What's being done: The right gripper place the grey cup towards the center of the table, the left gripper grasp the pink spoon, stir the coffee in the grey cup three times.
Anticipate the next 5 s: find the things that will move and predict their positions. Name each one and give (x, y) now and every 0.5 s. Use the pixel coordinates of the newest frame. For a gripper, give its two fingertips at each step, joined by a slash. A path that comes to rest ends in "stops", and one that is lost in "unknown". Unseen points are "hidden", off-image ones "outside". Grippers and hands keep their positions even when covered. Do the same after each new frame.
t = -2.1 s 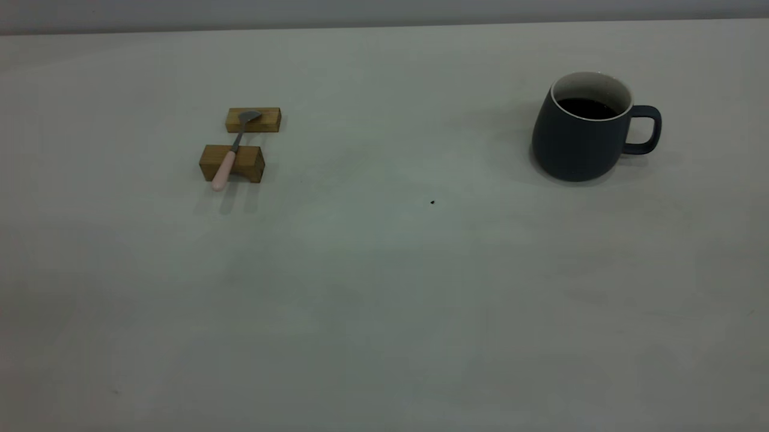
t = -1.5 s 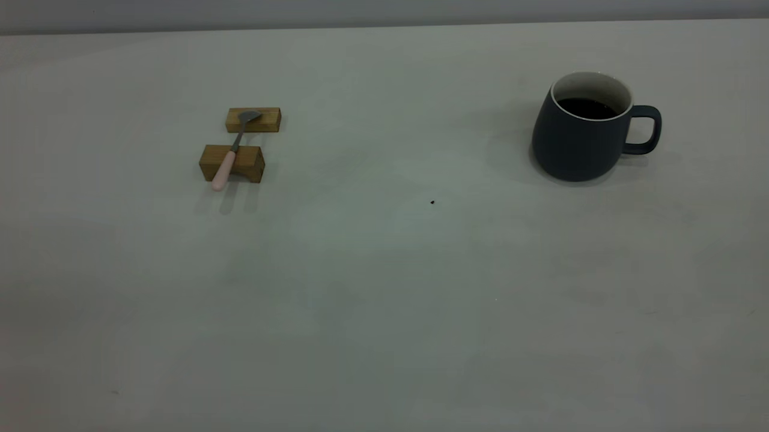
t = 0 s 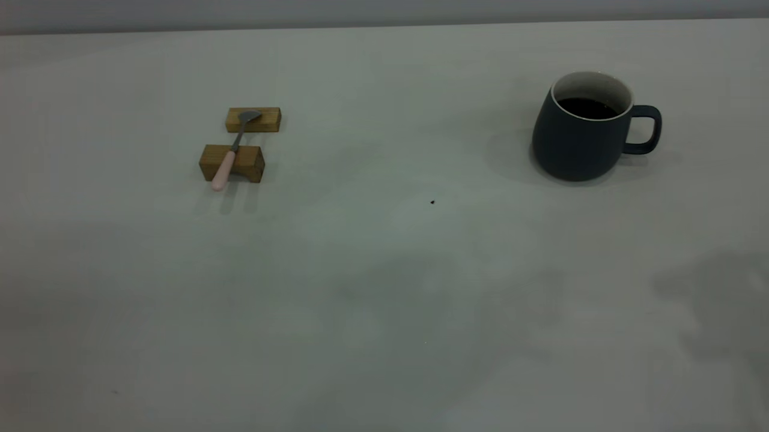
dark grey cup: (589, 126) (589, 126) (589, 126) (586, 124) (534, 122) (468, 125) (423, 131) (415, 132) stops
robot's right gripper: outside (712, 94)/(748, 63) (675, 110)/(685, 80) (643, 132)/(648, 103) (587, 139)/(592, 109) (500, 151)/(505, 119) (455, 149)/(462, 116) (469, 117)/(479, 90) outside outside outside

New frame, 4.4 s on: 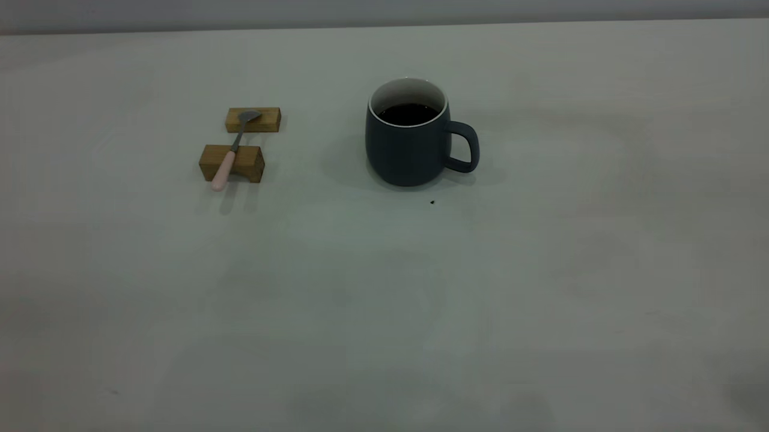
pink-handled spoon: (234, 151) (234, 151) (234, 151) (234, 151) (234, 151) (234, 151) (234, 151) (234, 151) (234, 151) (235, 147) (238, 132)
robot's left gripper: outside outside outside outside outside outside (108, 115)/(171, 109) (184, 146)/(236, 142) (201, 180)/(250, 178) (213, 192)/(247, 191) (247, 132)/(258, 129)

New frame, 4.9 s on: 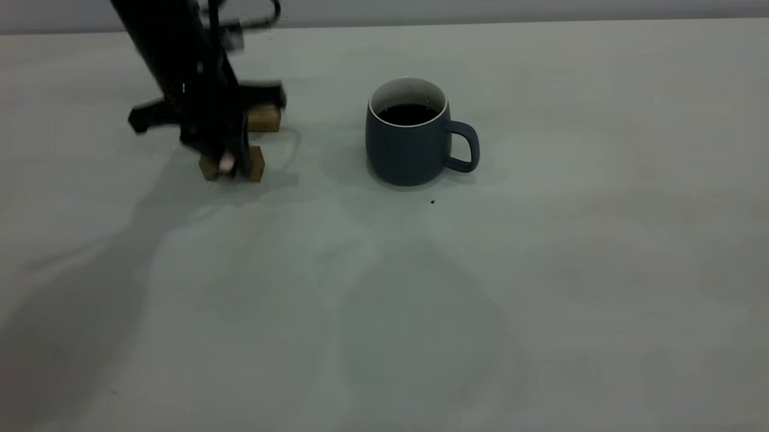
pink-handled spoon: (238, 132) hidden hidden hidden (399, 68) (409, 69) (429, 71) (444, 72) (423, 65) (436, 79) (418, 80)
robot's left gripper: (236, 171)/(247, 169) (300, 31)/(310, 22) outside outside outside (454, 39)/(450, 34) (443, 40)/(439, 35) (492, 48)/(489, 42) (439, 48)/(437, 42) (481, 56)/(478, 50) (437, 65)/(435, 59)

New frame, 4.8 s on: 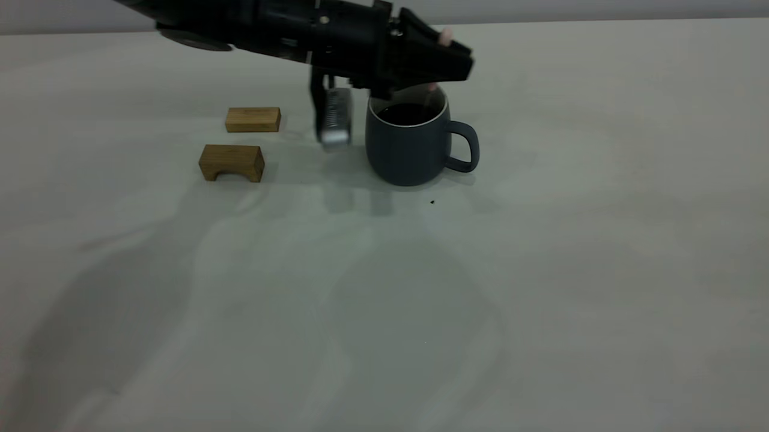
pink-handled spoon: (429, 91) (406, 70) (410, 90) (403, 93) (421, 94) (439, 97) stops
robot's left gripper: (470, 68)/(468, 62) (448, 43)/(445, 38) (484, 65)/(482, 59) (434, 68)/(433, 62) (431, 90)/(435, 63) (271, 122)/(313, 93) outside outside outside outside outside

